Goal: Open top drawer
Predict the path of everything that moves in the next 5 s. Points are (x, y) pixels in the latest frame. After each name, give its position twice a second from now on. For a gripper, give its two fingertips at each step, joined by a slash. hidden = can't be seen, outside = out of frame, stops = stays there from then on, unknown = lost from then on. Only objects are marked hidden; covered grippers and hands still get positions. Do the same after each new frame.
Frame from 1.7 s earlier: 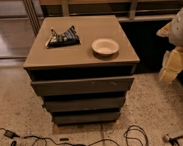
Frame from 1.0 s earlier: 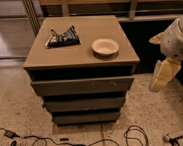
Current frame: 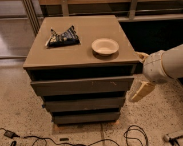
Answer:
robot gripper: (134, 54)/(131, 101) (135, 52)/(132, 99) (133, 53)/(129, 99) (127, 57)/(123, 100) (118, 65)/(115, 103) (111, 71)/(108, 104) (108, 73)/(105, 105) (107, 73)/(103, 105) (107, 73)/(102, 101) (106, 75)/(101, 93) (105, 77)/(102, 88)

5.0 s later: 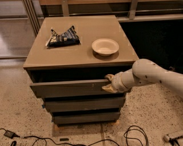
gray drawer: (82, 86) (82, 87) (82, 89) (82, 90) (82, 90) (82, 90) (82, 90) (82, 90) (82, 90) (82, 92) (82, 93)
robot gripper: (105, 77)/(102, 88) (103, 81)/(102, 88) (102, 84)/(102, 89) (102, 85)/(102, 90) (102, 85)/(102, 91) (103, 84)/(101, 92) (104, 79)/(102, 97) (104, 78)/(102, 98) (102, 85)/(101, 90) (103, 89)/(102, 95) (104, 91)/(103, 97)

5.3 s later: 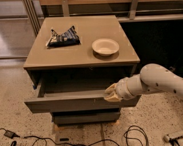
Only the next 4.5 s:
gray drawer: (82, 94) (82, 94) (82, 94) (82, 94) (82, 94) (82, 95) (82, 97) (82, 98) stops
robot gripper: (105, 92)/(104, 98) (105, 92)/(104, 98) (106, 89)/(105, 105) (108, 85)/(107, 114) (108, 85)/(108, 118) (108, 89)/(106, 112) (109, 97)/(108, 107) (109, 99)/(108, 108) (109, 101)/(108, 110) (109, 100)/(108, 110)

